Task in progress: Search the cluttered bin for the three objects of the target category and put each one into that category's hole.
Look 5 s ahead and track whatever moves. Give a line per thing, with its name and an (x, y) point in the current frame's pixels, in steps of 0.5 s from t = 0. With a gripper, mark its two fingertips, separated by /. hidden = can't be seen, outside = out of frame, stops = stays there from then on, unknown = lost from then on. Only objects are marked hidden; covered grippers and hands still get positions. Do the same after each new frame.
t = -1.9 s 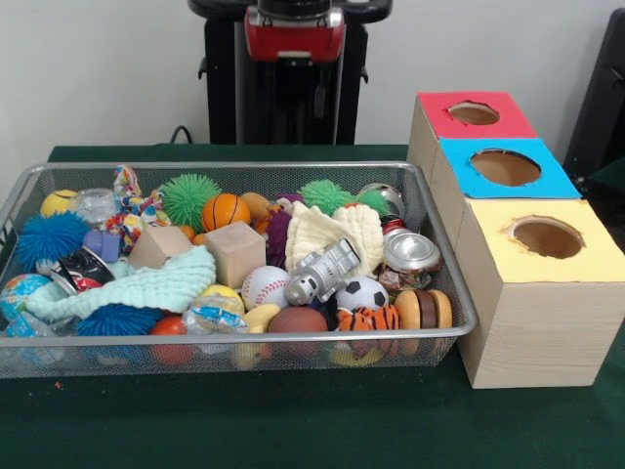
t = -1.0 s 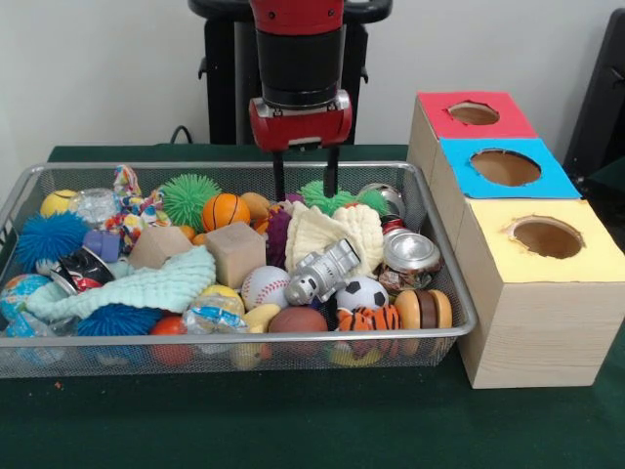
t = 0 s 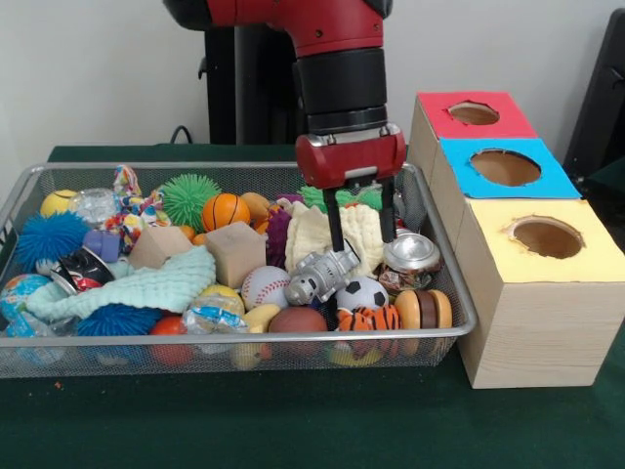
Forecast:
plush tiger: (368, 328) (368, 328) (368, 328) (366, 328) (358, 326) stops
silver toy robot: (322, 273) (322, 273) (322, 273) (320, 272) (316, 271) (312, 272) (309, 273) (310, 269) (308, 256) (312, 255) (315, 261)
small soccer ball: (362, 300) (362, 300) (362, 300) (360, 299) (357, 297) (353, 295) (345, 296) stops
toy hamburger: (423, 320) (423, 320) (423, 320) (421, 320) (416, 319) (414, 319) stops
gripper: (382, 244)/(348, 252) (416, 282)/(384, 292) (412, 294)/(382, 304) (405, 294)/(376, 304) (393, 295)/(364, 304) (381, 302)/(353, 310) (375, 308)/(347, 315) (365, 315)/(365, 315) (320, 269)/(320, 269) (320, 201)/(311, 202) (375, 204)/(340, 210)

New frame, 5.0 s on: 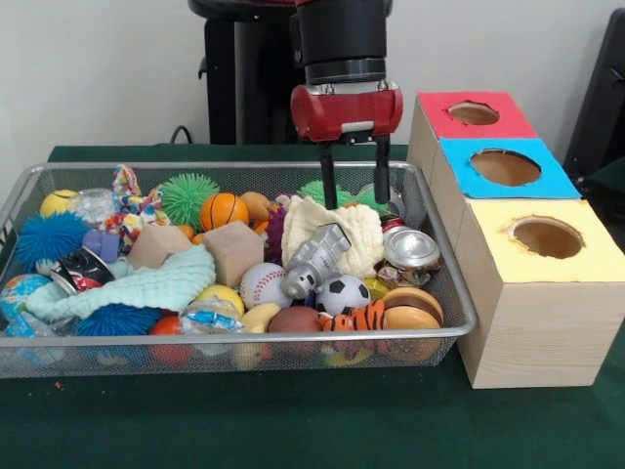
toy hamburger: (410, 322) (410, 322) (410, 322) (410, 322) (410, 322) (410, 322) (410, 322) (410, 322) (409, 314) (408, 309) (408, 309)
gripper: (367, 203)/(332, 208) (419, 215)/(386, 220) (412, 234)/(383, 240) (377, 248)/(348, 253) (345, 275)/(310, 279) (316, 315)/(277, 319) (355, 328)/(318, 333) (386, 324)/(350, 331) (375, 329)/(341, 336) (365, 340)/(358, 341) (363, 319)/(363, 319)

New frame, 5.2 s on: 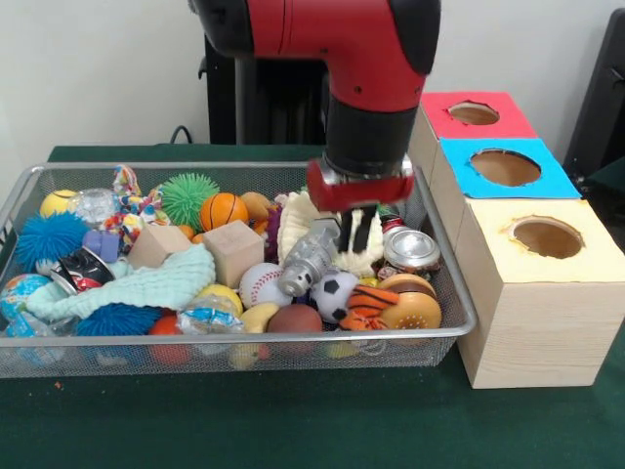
plush tiger: (366, 312) (366, 311) (366, 311) (366, 311) (366, 311) (366, 311) (366, 311) (366, 311) (364, 313) (354, 307) (343, 255)
gripper: (355, 272)/(355, 272) (330, 185)/(330, 185) (357, 185)/(329, 188) (415, 229)/(377, 230) (392, 246)/(359, 249) (371, 252)/(340, 257) (387, 260)/(355, 264) (390, 270)/(358, 274) (385, 300)/(355, 304) (370, 309)/(370, 309) (347, 217)/(347, 217)

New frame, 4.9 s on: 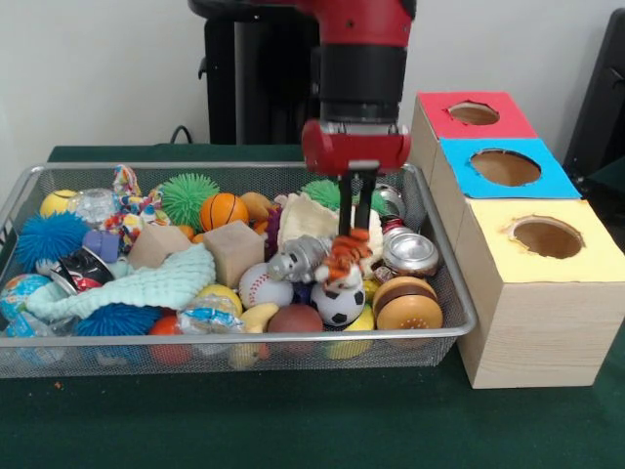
plush tiger: (345, 262) (357, 233) (390, 217) (403, 212) stops
gripper: (354, 244)/(354, 244) (355, 117)/(355, 117) (434, 52)/(434, 52) (466, 32)/(465, 32) (440, 63)/(408, 60) (382, 129)/(349, 127) (377, 174)/(346, 174) (395, 189)/(364, 191) (399, 204)/(367, 206) (396, 219)/(363, 220) (391, 221)/(359, 223)

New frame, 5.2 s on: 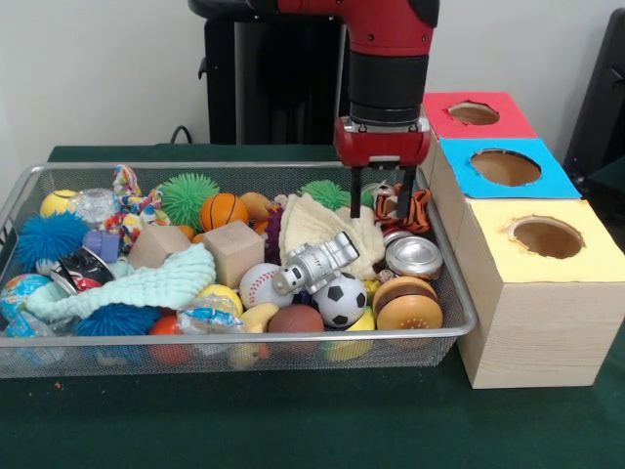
plush tiger: (402, 208) (402, 208) (402, 205) (402, 205) (400, 173) (423, 72) (461, 40) (477, 55) (466, 72) (462, 80) (463, 81)
gripper: (393, 219)/(361, 221) (407, 214)/(374, 216) (410, 215)/(379, 217) (398, 214)/(395, 214) (395, 190)/(393, 190) (413, 64)/(410, 64) (464, 39)/(462, 39) (471, 68)/(469, 68) (456, 79)/(454, 79) (455, 92)/(453, 92) (456, 92)/(454, 92)

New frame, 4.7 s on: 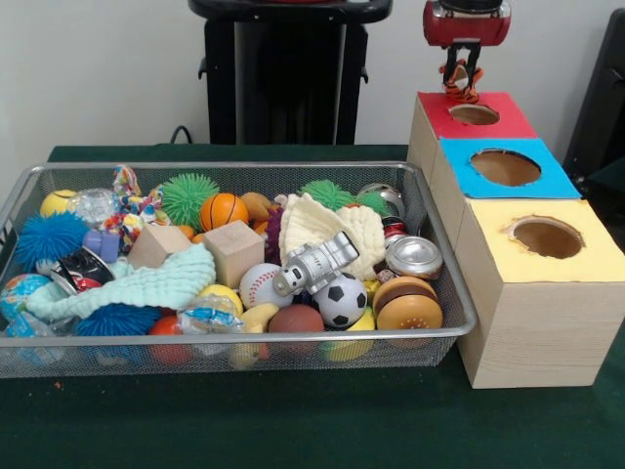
plush tiger: (461, 81) (464, 81) (482, 85) (478, 89) (475, 95) (473, 102) stops
gripper: (455, 92)/(453, 93) (458, 92)/(456, 92) (476, 94)/(474, 94) (472, 101)/(470, 101) (469, 106)/(464, 106) (465, 120)/(436, 118) (465, 116)/(435, 114) (464, 80)/(433, 78) (468, 61)/(435, 60) (466, 62)/(466, 62) (471, 69)/(471, 69)

